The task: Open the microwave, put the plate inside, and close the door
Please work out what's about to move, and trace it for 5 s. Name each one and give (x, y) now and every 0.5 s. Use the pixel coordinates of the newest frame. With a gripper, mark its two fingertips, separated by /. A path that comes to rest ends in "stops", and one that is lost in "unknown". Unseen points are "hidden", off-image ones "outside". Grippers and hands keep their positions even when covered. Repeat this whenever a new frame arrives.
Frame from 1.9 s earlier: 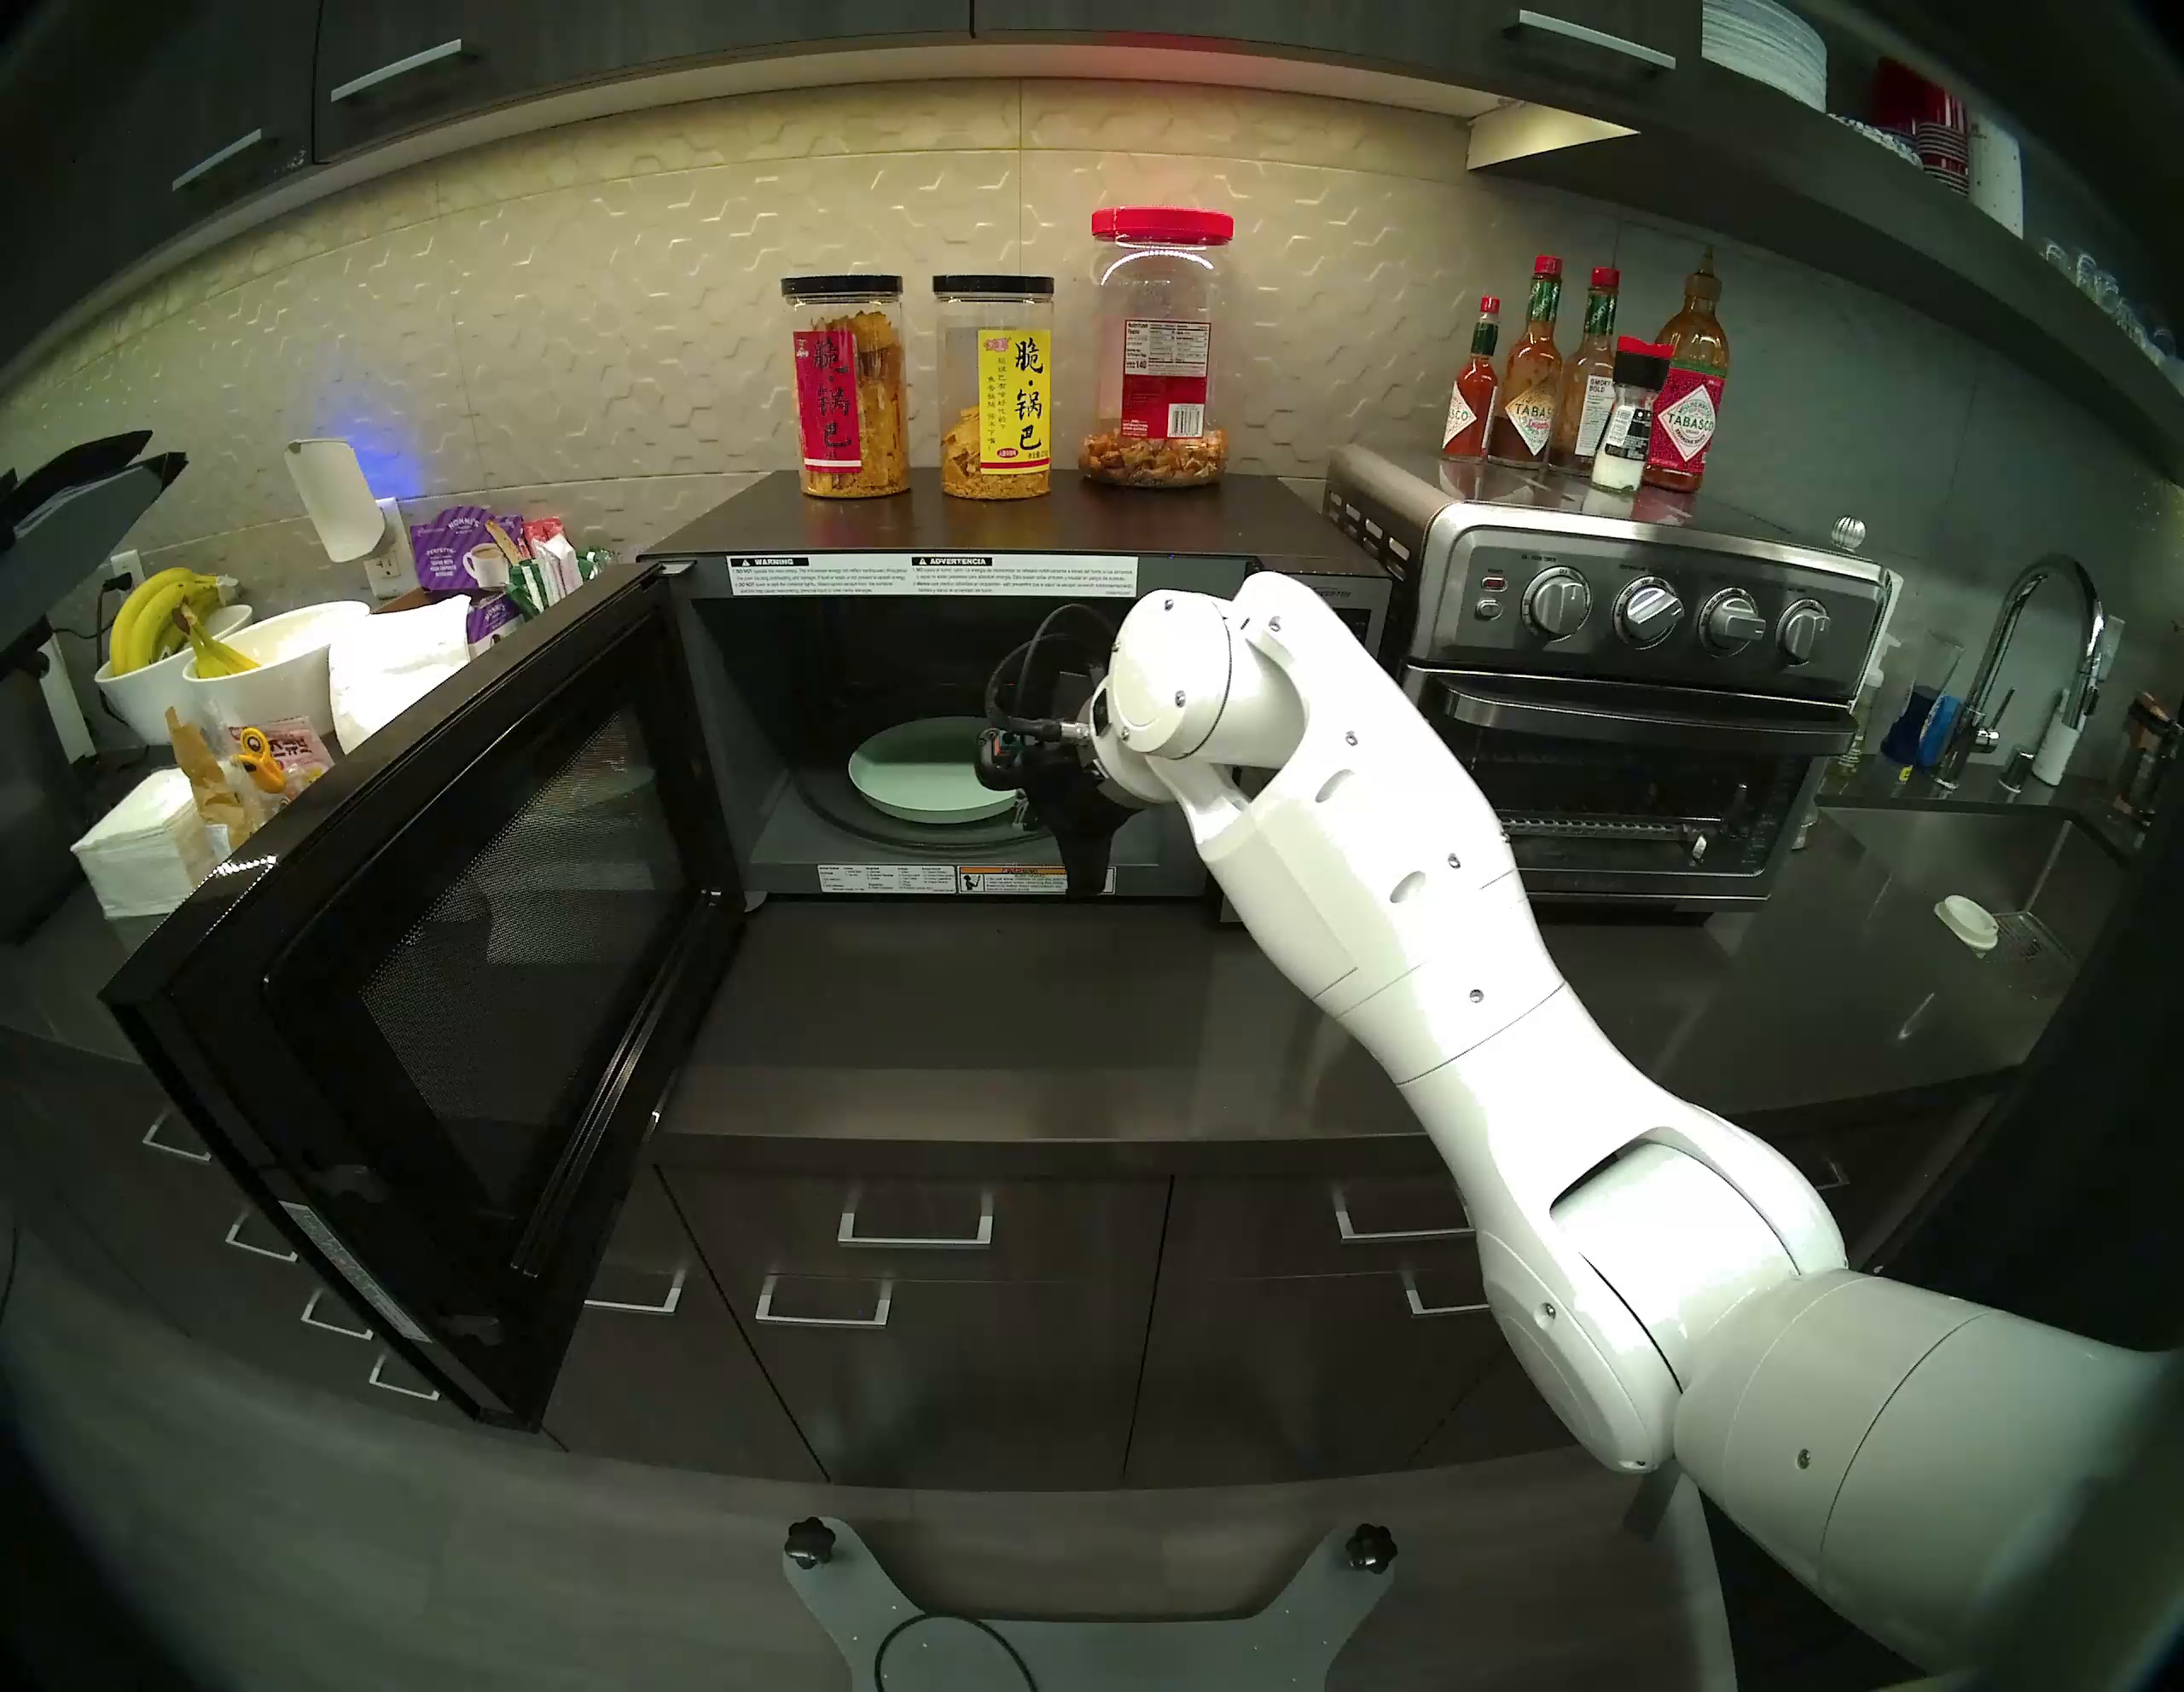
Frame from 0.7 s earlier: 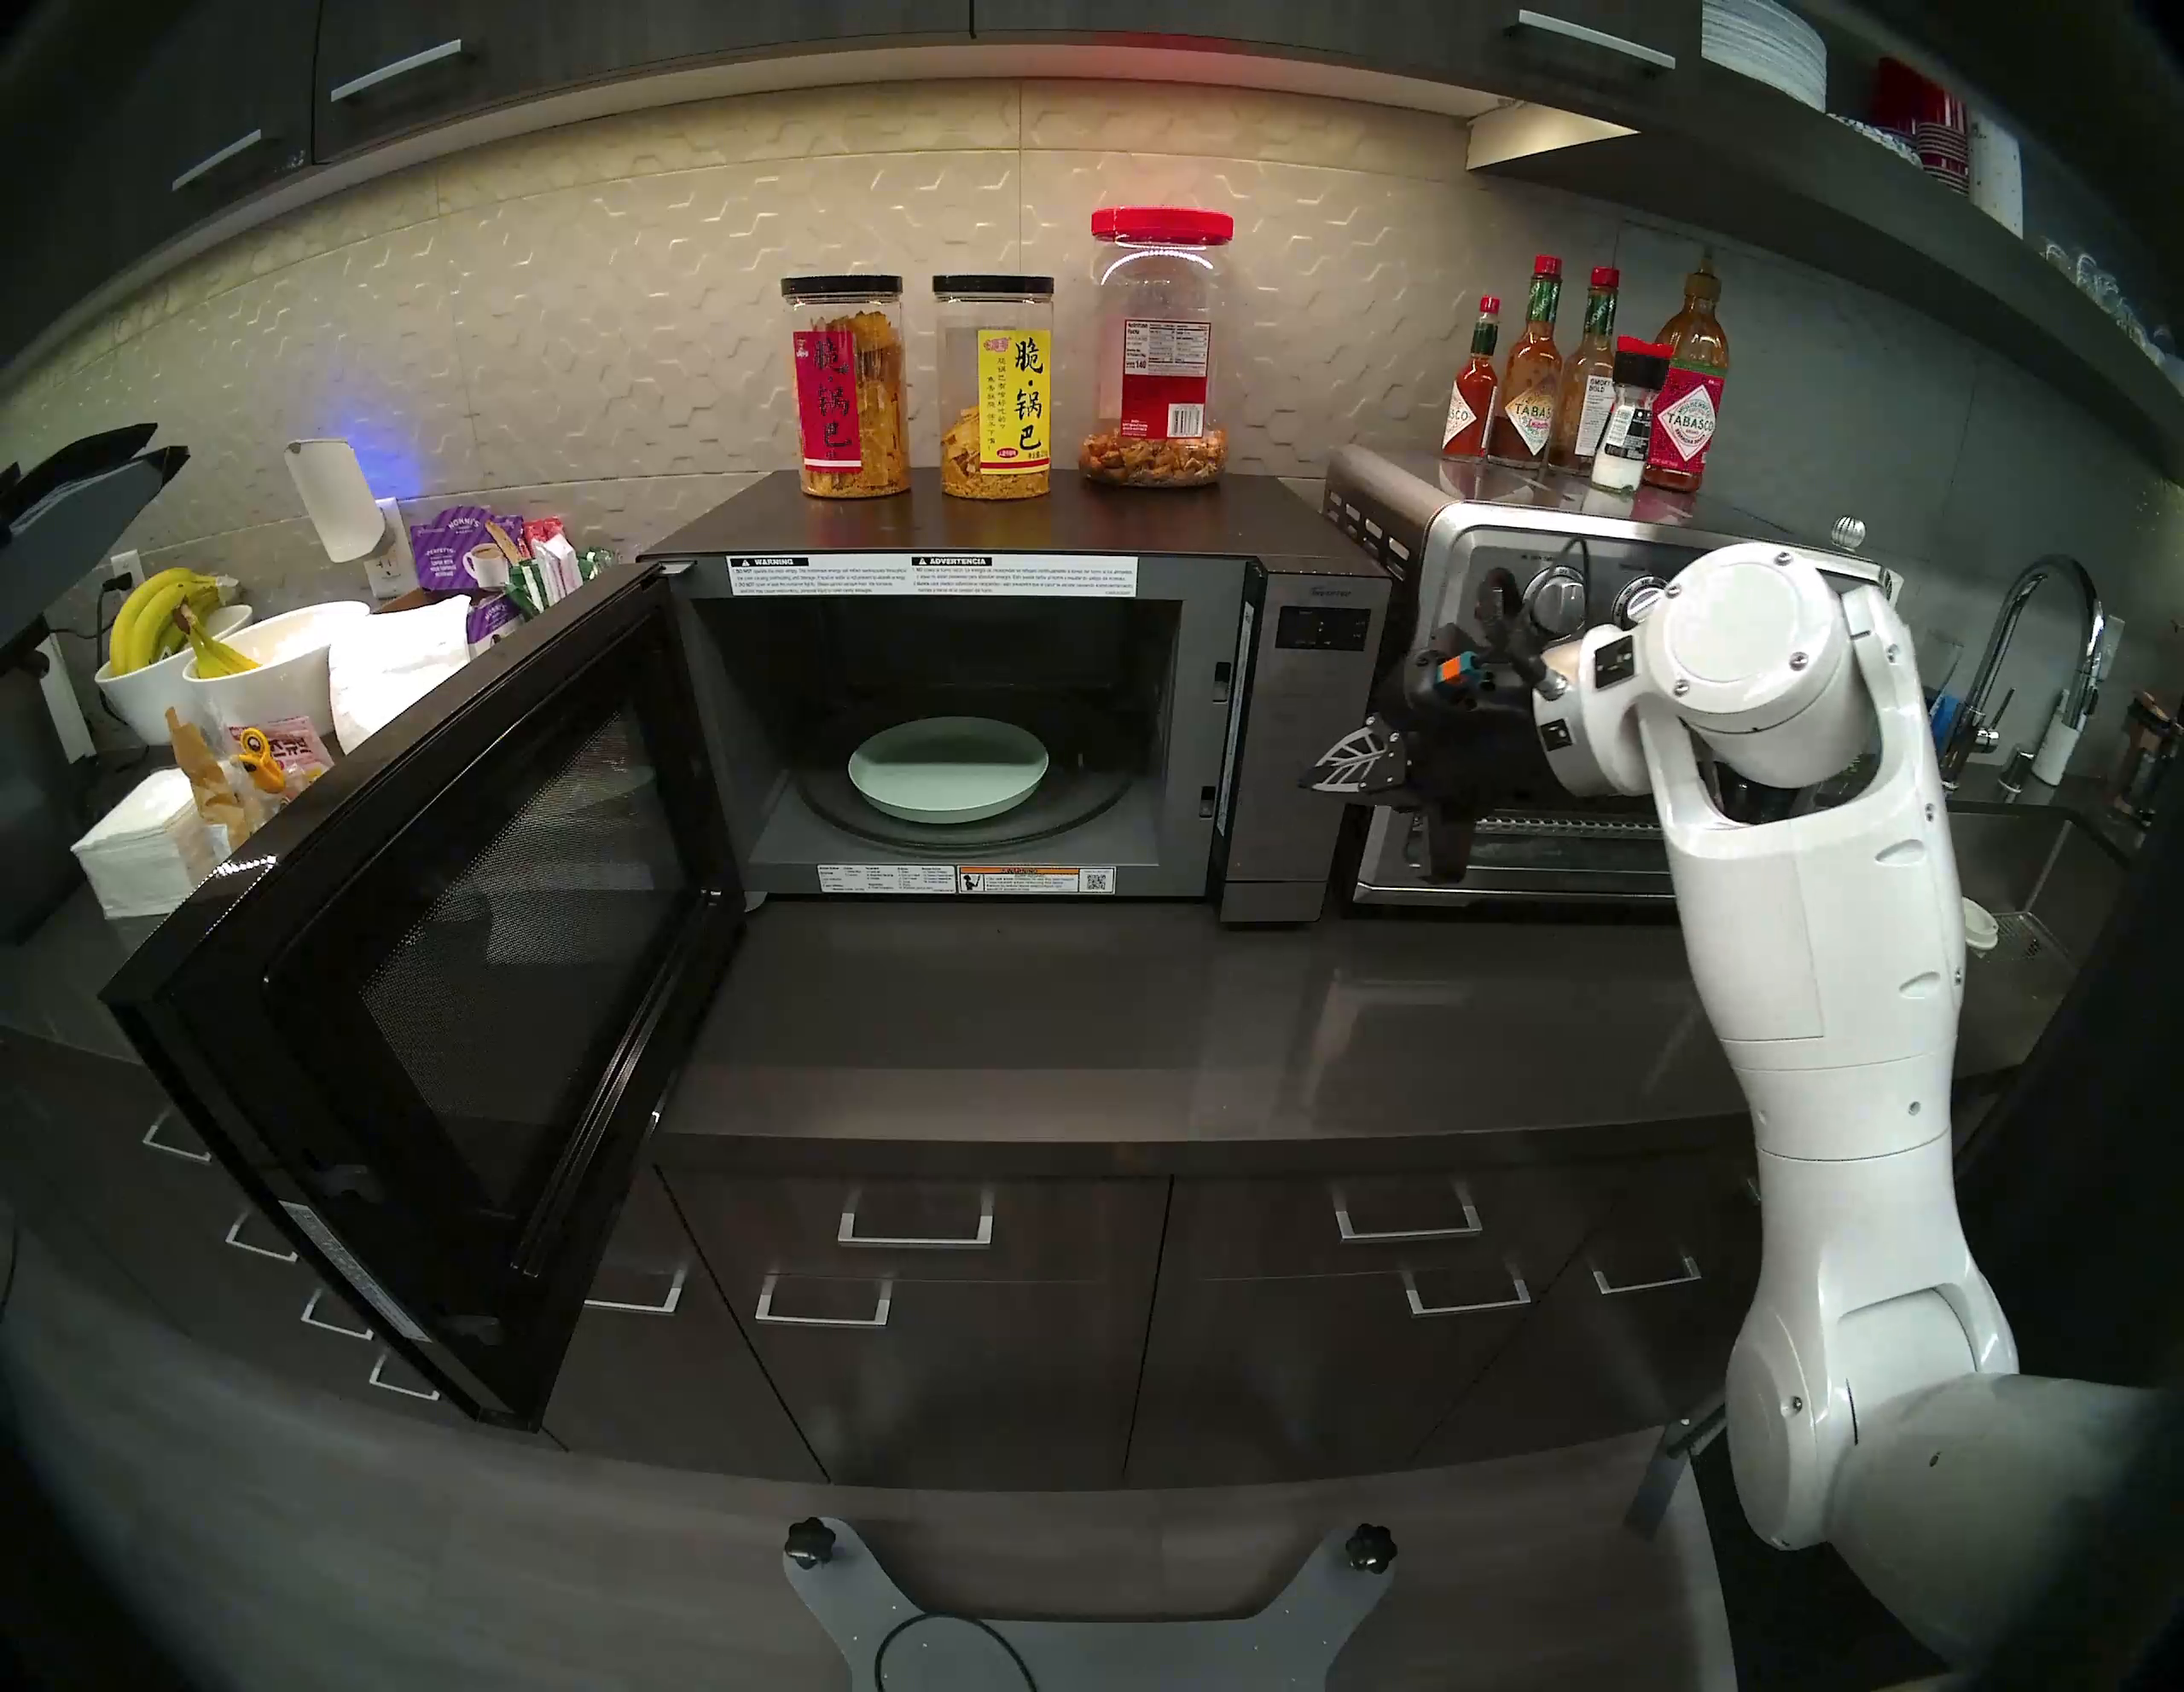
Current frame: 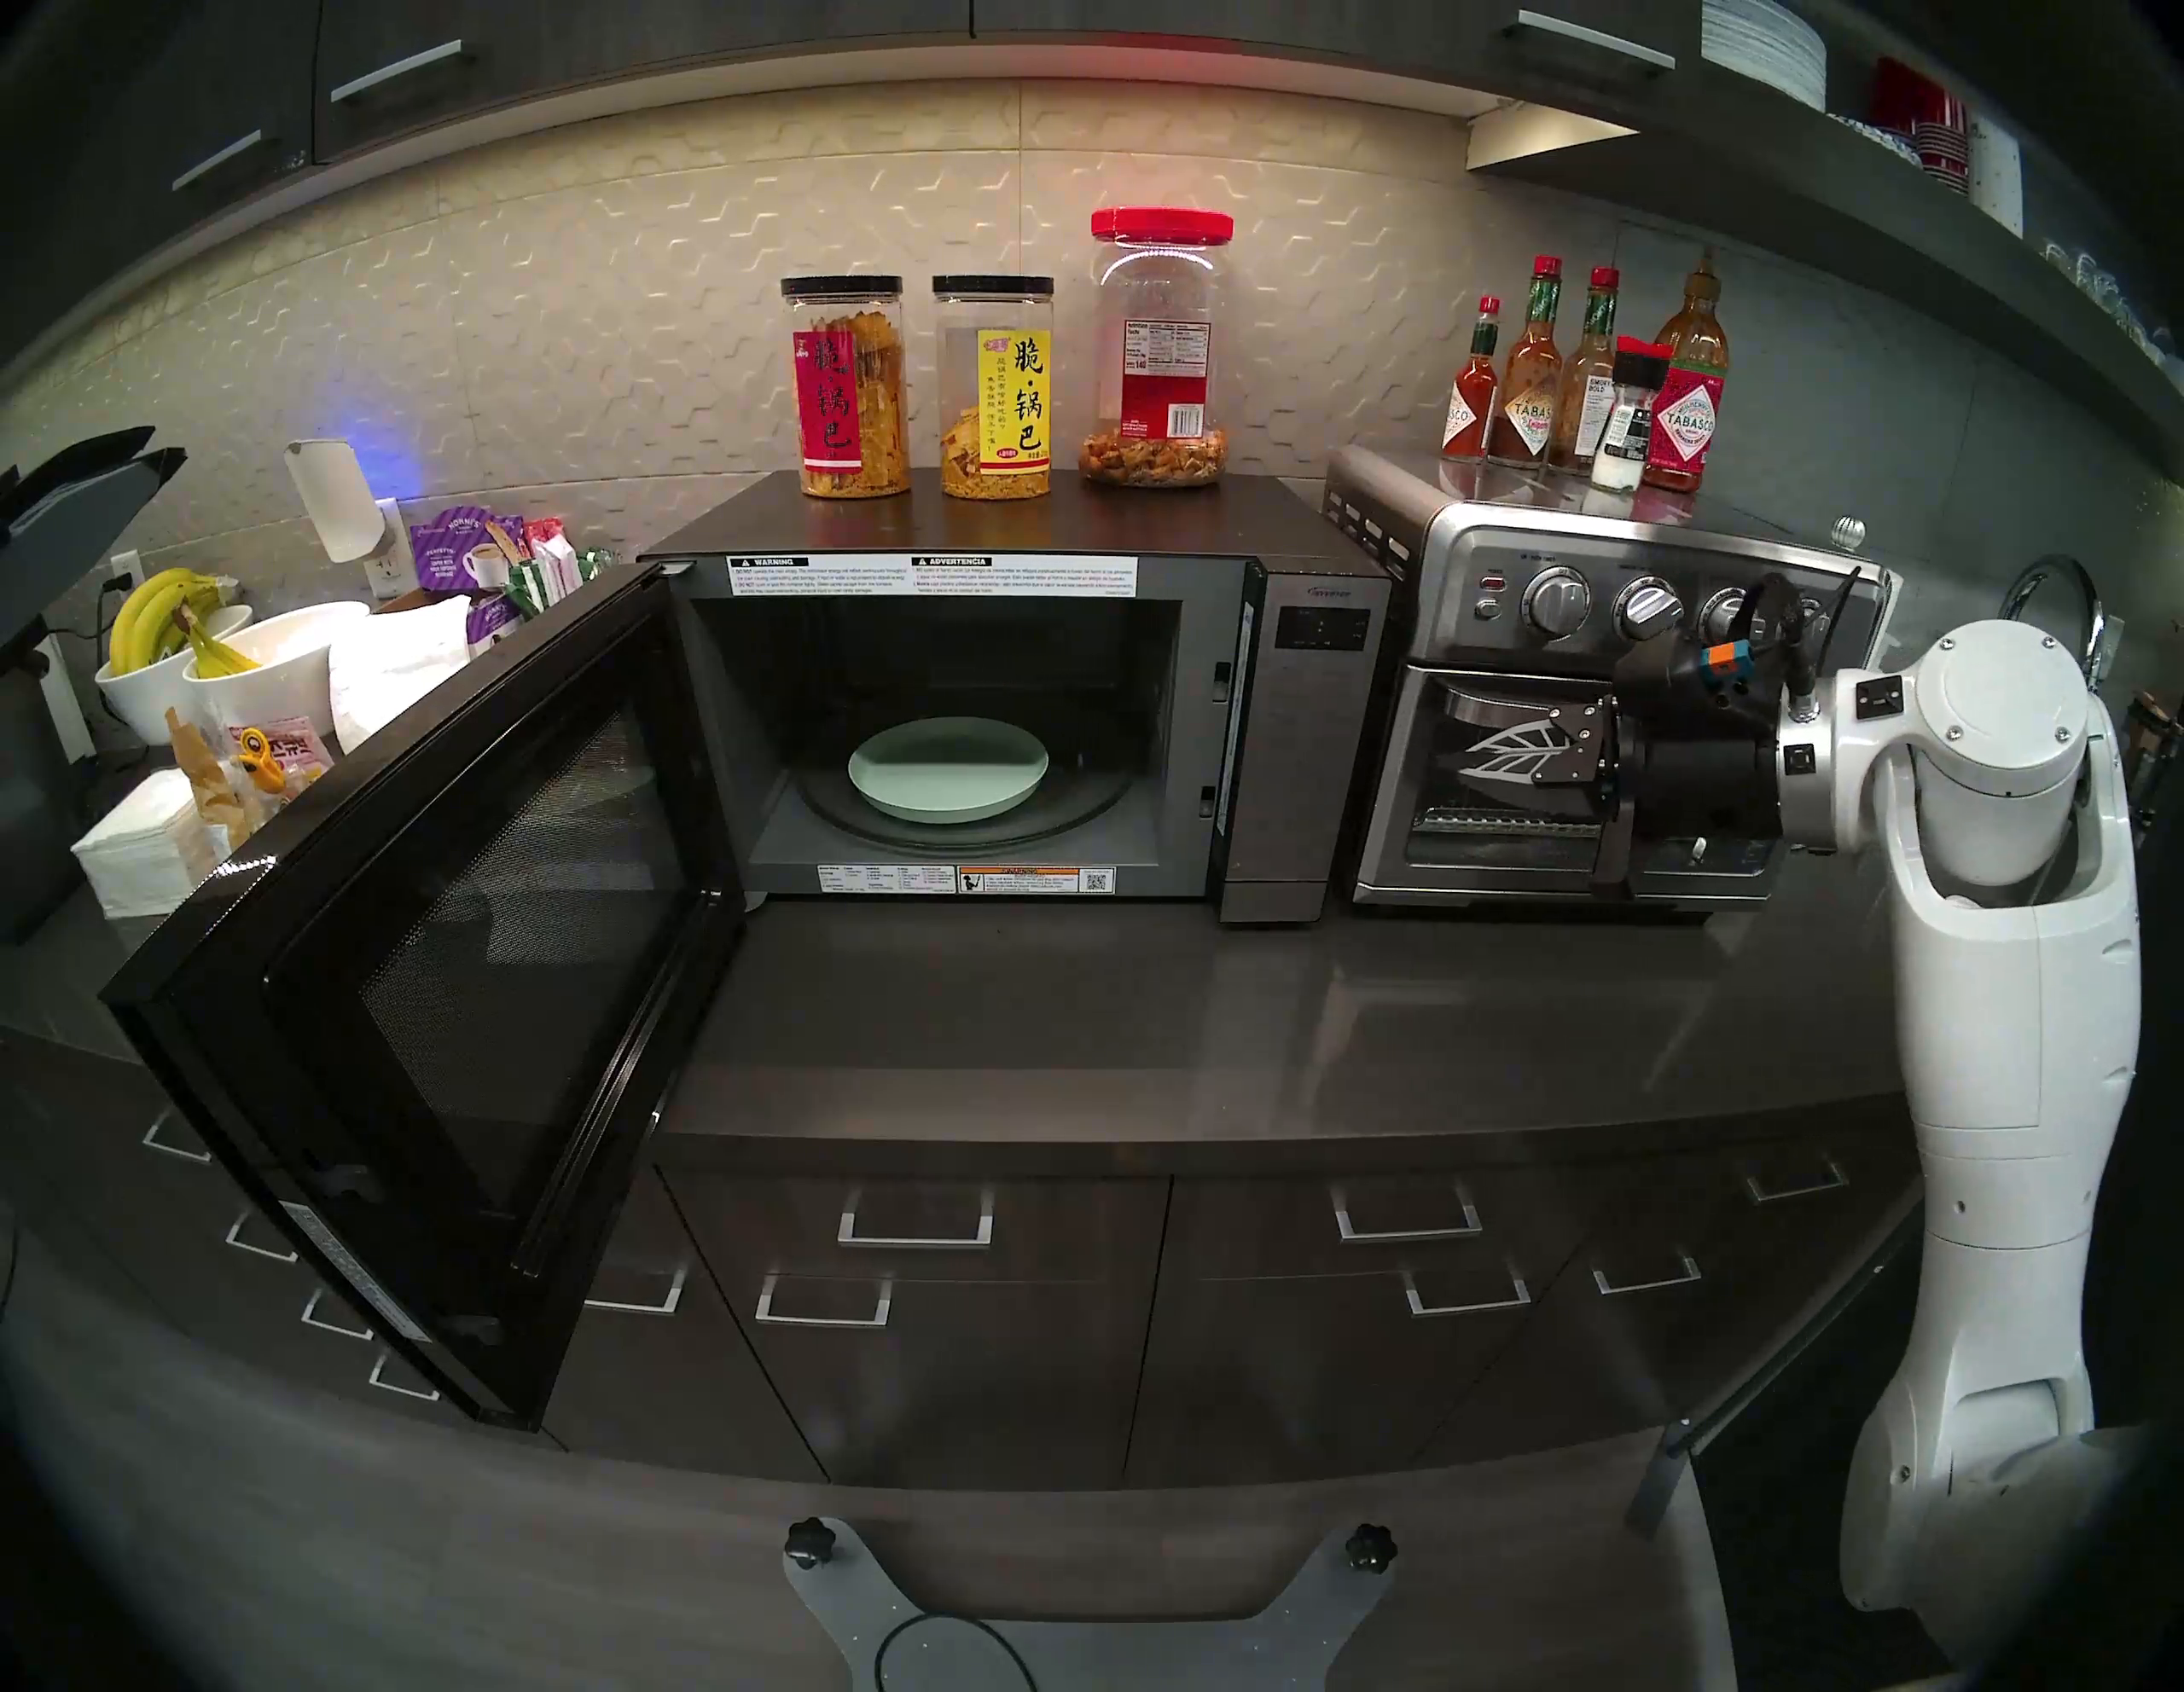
robot's right gripper: (1454, 768)/(1453, 772) (1469, 838)/(1468, 842) (1463, 906)/(1462, 911) (1435, 930)/(1435, 934) (1457, 851)/(1447, 966) stops

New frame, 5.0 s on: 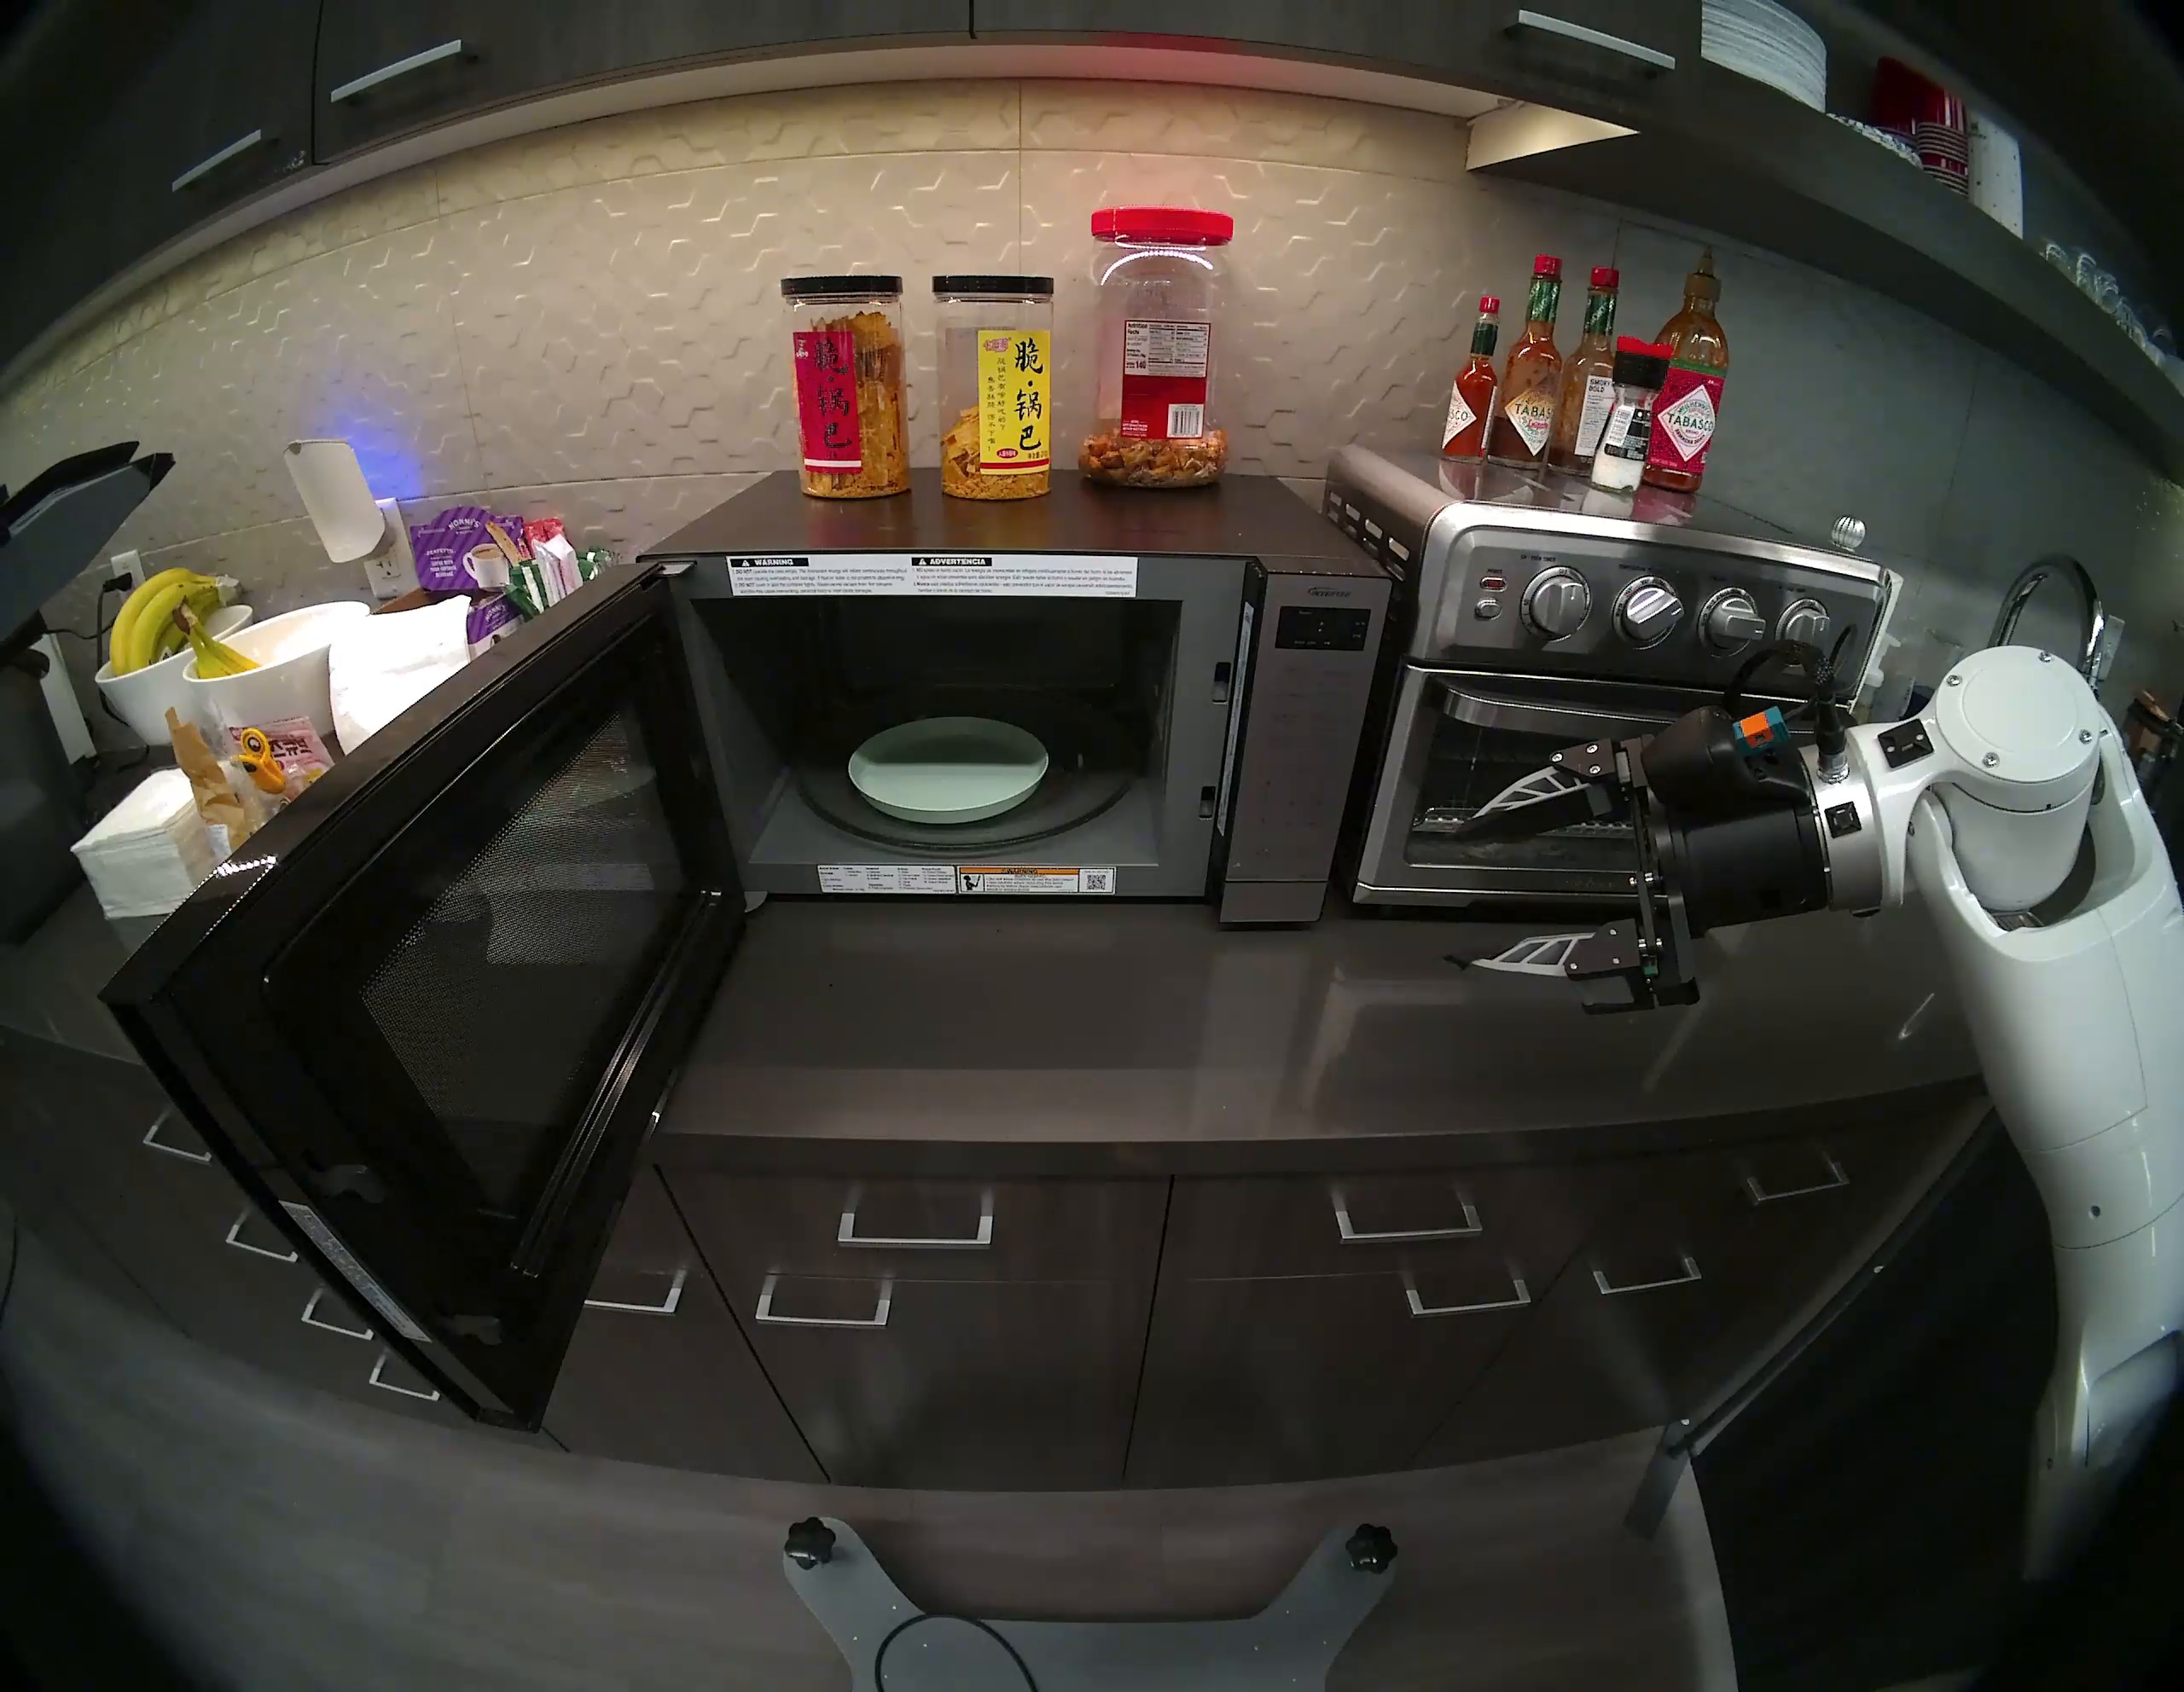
robot's left gripper: outside/(208, 493) outside outside outside outside/(159, 651) (145, 764)/(171, 757) (167, 830)/(210, 855) (202, 908)/(242, 997) (200, 943)/(228, 1064) (208, 923)/(235, 1047) (272, 909)/(301, 1032)

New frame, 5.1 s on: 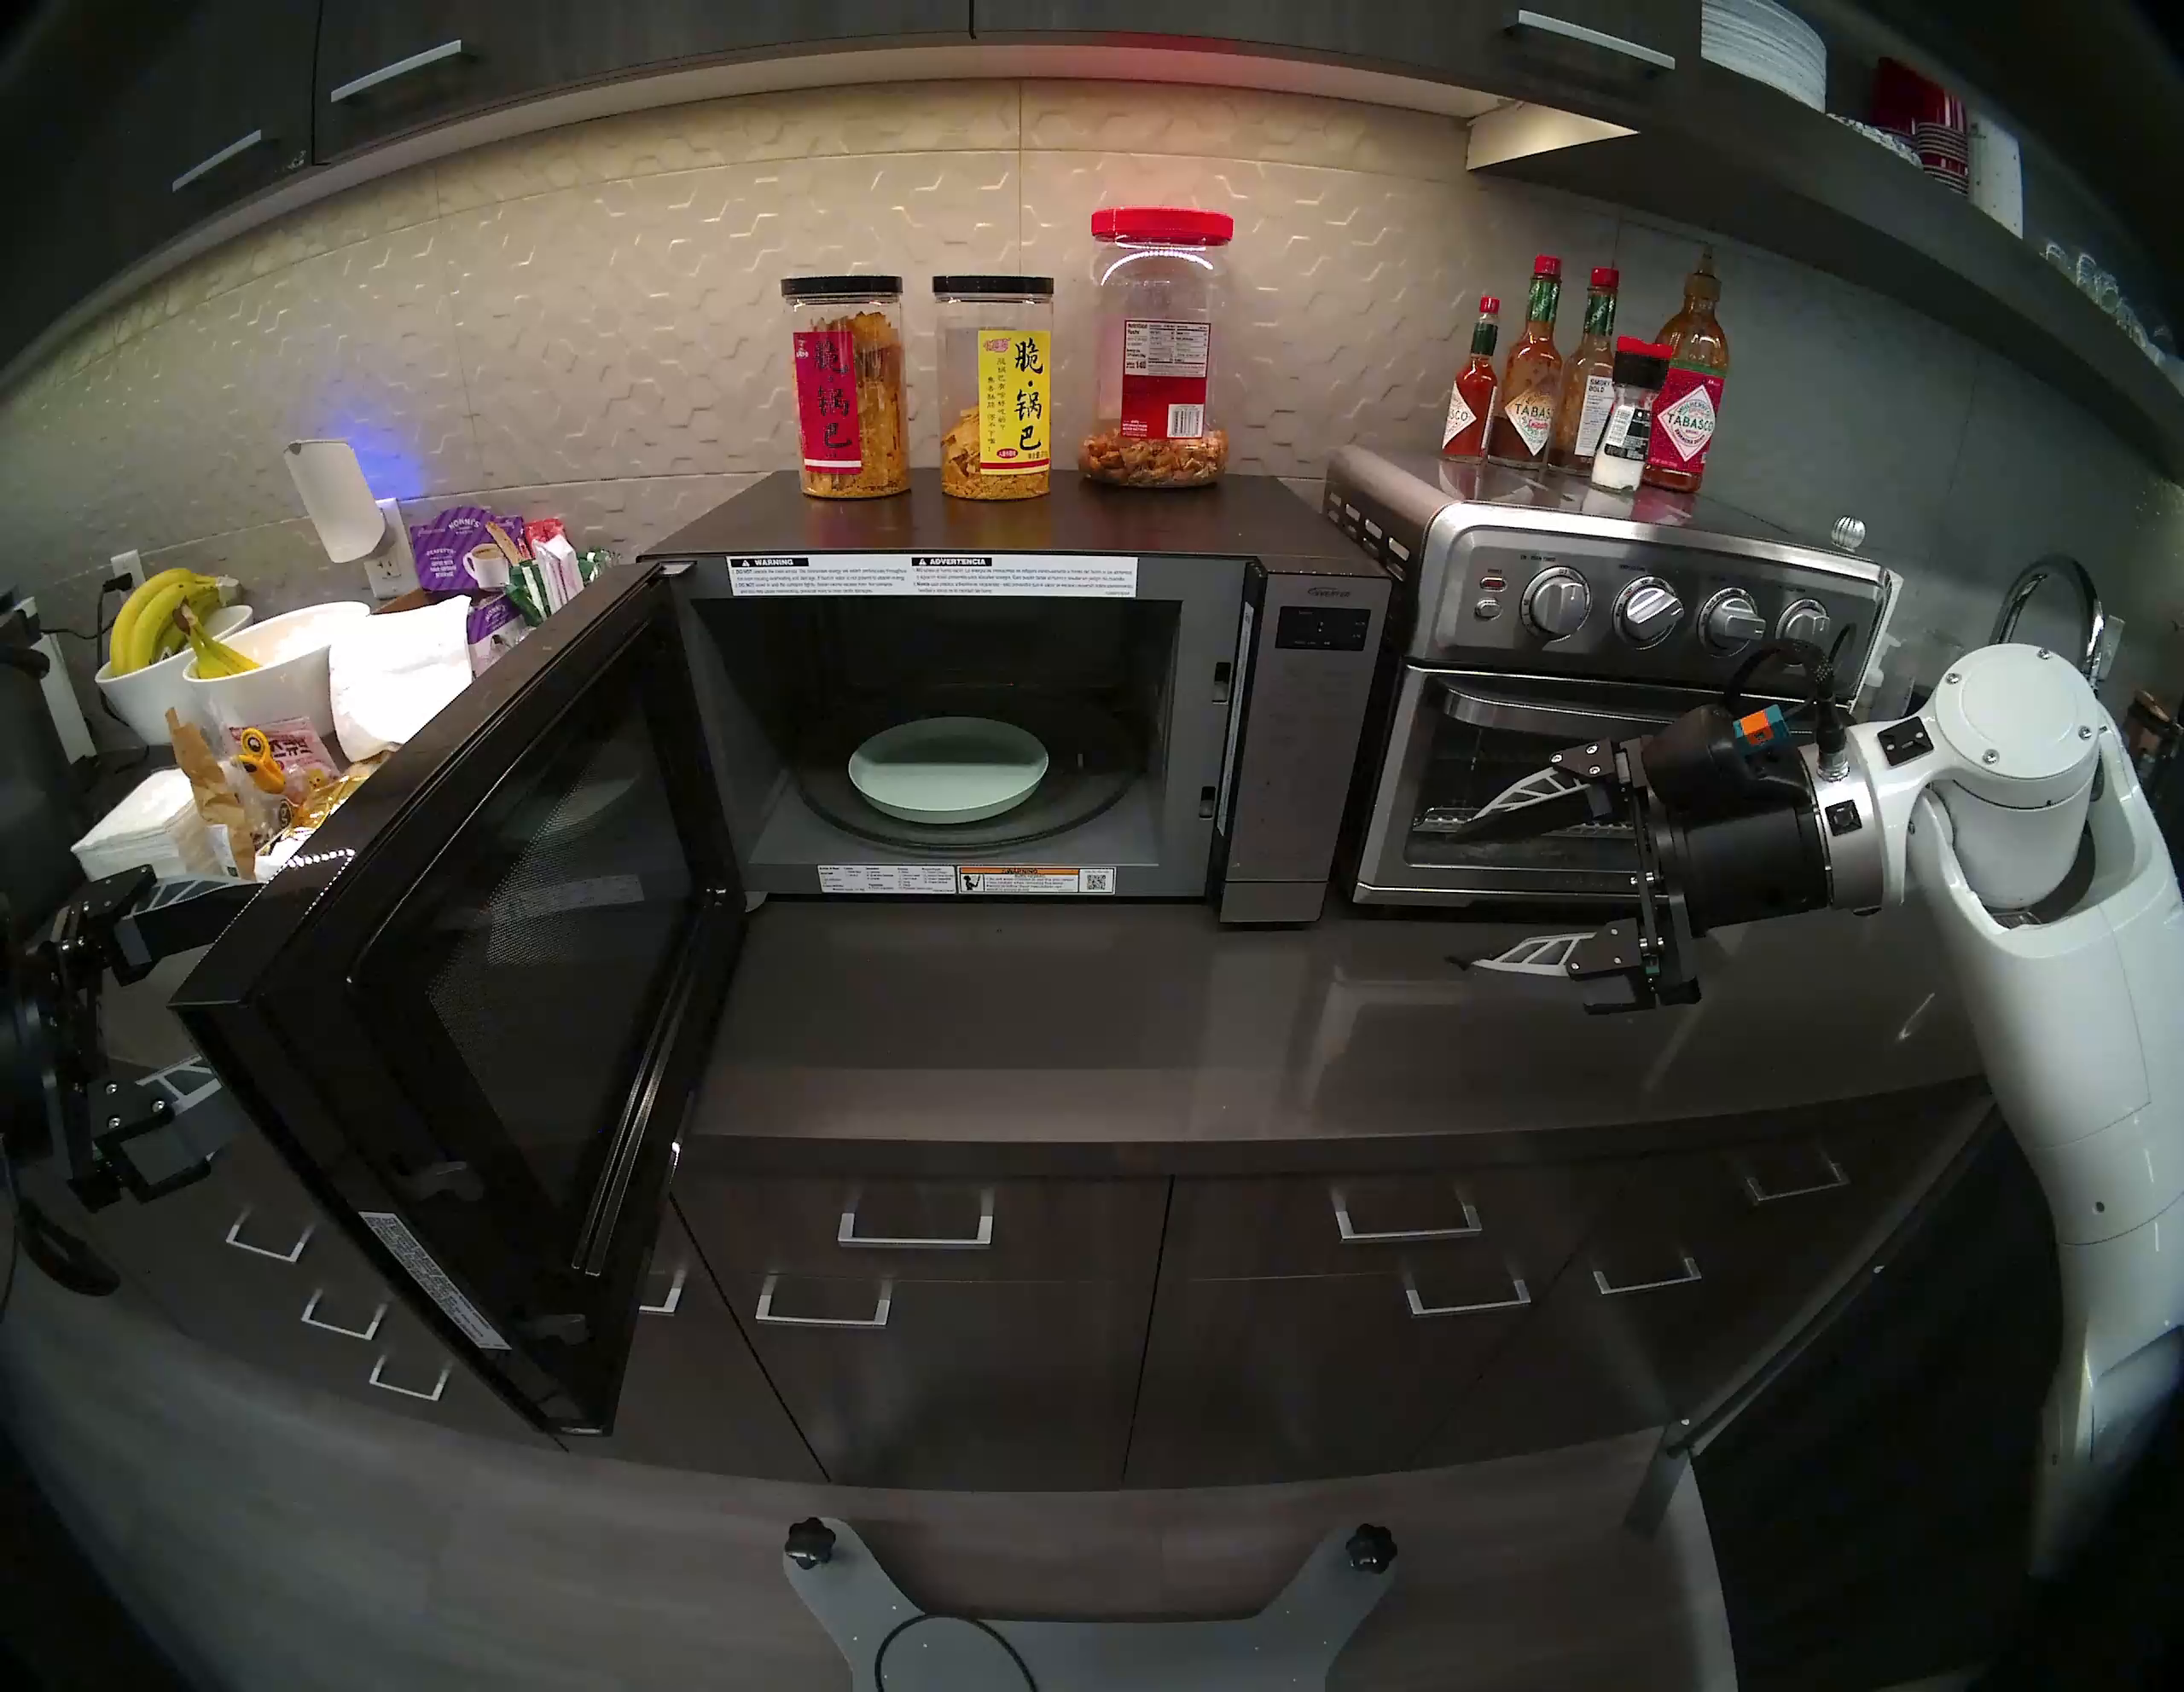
black microwave door: (508, 972) (570, 976) (651, 967) (735, 952) (822, 922) (904, 877) (938, 826) (949, 791) (951, 770) (949, 750) (949, 750)
robot's left gripper: (288, 905)/(318, 1027) (398, 869)/(432, 988) (501, 827)/(542, 935) (586, 809)/(632, 902) (684, 793)/(733, 866) (776, 746)/(831, 814) (870, 737)/(944, 808) (896, 710)/(988, 765) (833, 666)/(929, 700) (843, 659)/(942, 687) (843, 654)/(944, 677)

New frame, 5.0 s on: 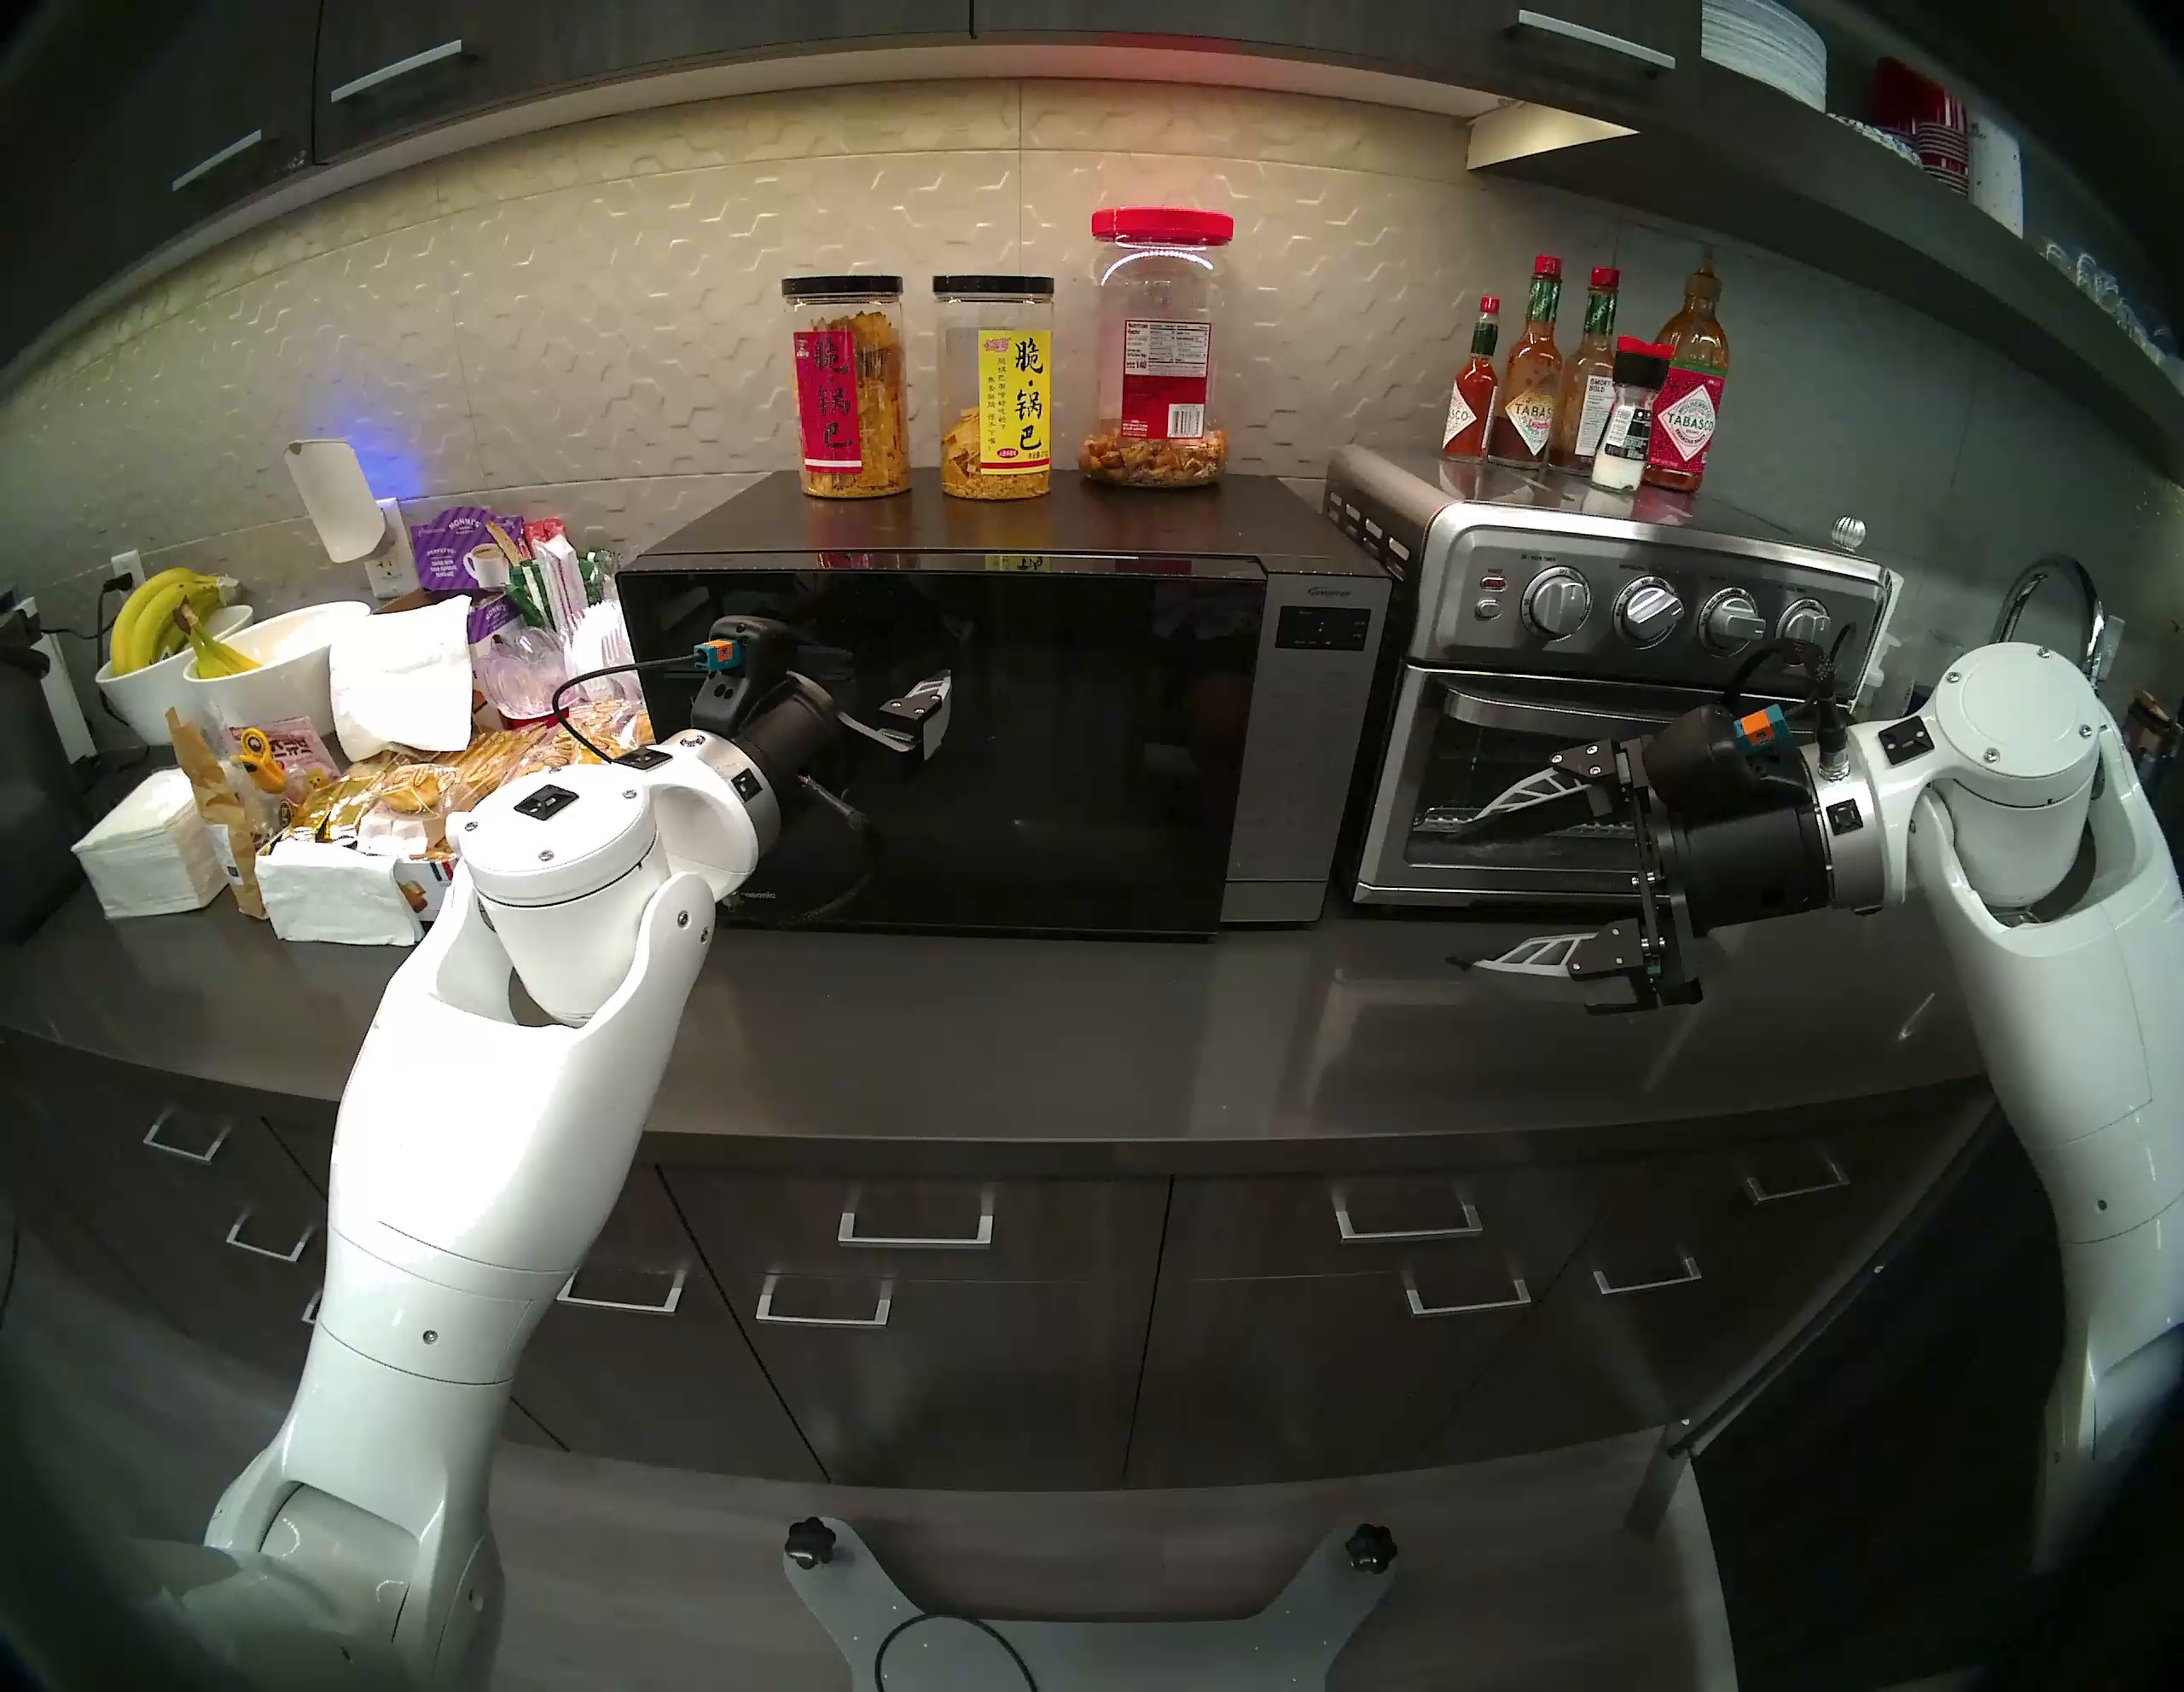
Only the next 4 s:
robot's left gripper: (842, 653)/(944, 676) (841, 645)/(943, 664) (853, 643)/(955, 661) (790, 654)/(895, 676) (713, 691)/(821, 715) (629, 787)/(736, 807) (577, 902)/(682, 931) (539, 968)/(648, 1022) (525, 992)/(639, 1064)

